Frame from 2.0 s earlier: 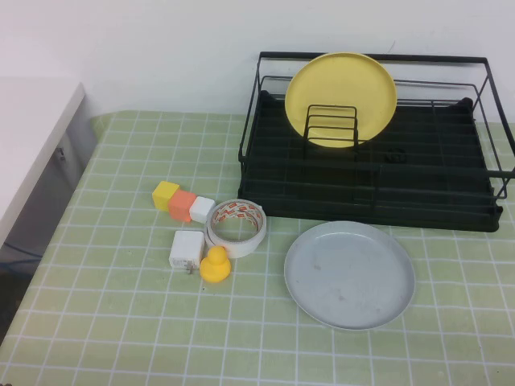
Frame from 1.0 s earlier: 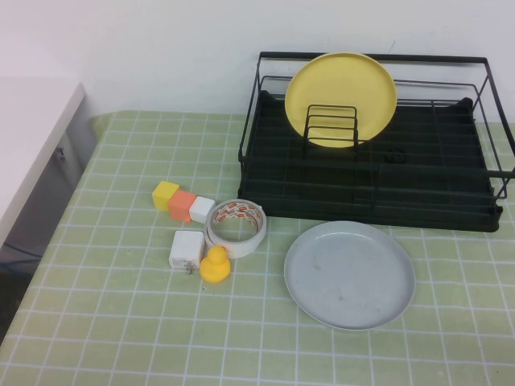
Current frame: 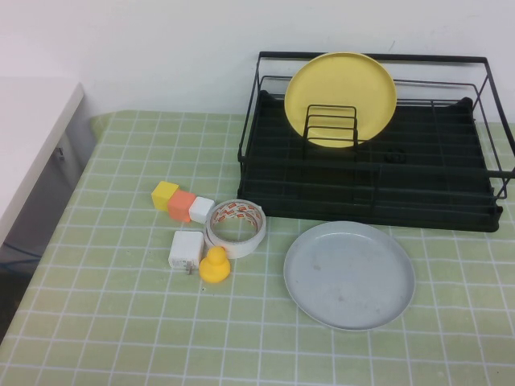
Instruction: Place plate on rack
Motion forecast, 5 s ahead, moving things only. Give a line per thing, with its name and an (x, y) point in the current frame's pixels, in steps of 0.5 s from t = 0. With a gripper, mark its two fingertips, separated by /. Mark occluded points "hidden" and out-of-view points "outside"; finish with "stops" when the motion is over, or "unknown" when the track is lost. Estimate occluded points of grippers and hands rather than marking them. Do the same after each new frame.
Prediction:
grey plate: (350, 276) (350, 276) (350, 276) (350, 276) (350, 276) (350, 276) (360, 288) (389, 287) (402, 250) (366, 212) (341, 203)
robot's left gripper: outside (45, 284)/(45, 284) (152, 208)/(152, 208) (273, 262)/(287, 266) (285, 260)/(310, 265) (281, 272)/(302, 277) (294, 276)/(295, 276) (327, 270)/(327, 270) (336, 218)/(336, 218) (278, 199)/(278, 199) (245, 193)/(246, 193)
robot's right gripper: outside outside outside outside outside outside outside outside outside (501, 228)/outside (387, 189)/(397, 168)

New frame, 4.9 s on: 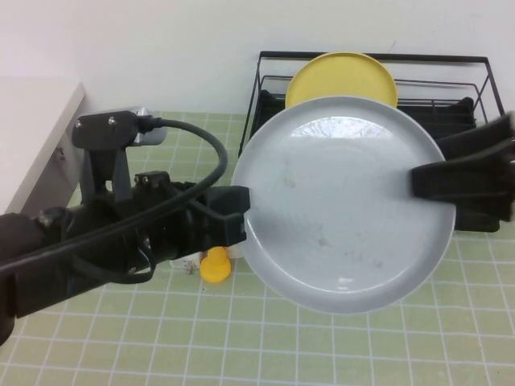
grey plate: (344, 205) (332, 193) (321, 163) (336, 50) (334, 53) (336, 73) (338, 72) (340, 78) (338, 104) (338, 110) (338, 110)
robot's left gripper: (246, 197)/(246, 197) (241, 189)/(242, 189) (180, 147)/(226, 155) (23, 205)/(24, 205) (107, 313)/(108, 313) (135, 344)/(135, 344) (138, 348)/(138, 348) (139, 348)/(139, 349) (139, 349)/(139, 349) (130, 339)/(130, 339) (13, 288)/(13, 288)
robot's right gripper: (413, 177)/(425, 157) (362, 199)/(366, 190) (345, 171)/(347, 164) (364, 36)/(366, 28) (354, 55)/(358, 48) (356, 75)/(360, 69) (360, 68)/(365, 61) (357, 82)/(361, 75) (356, 85)/(366, 70) (356, 46)/(367, 32) outside

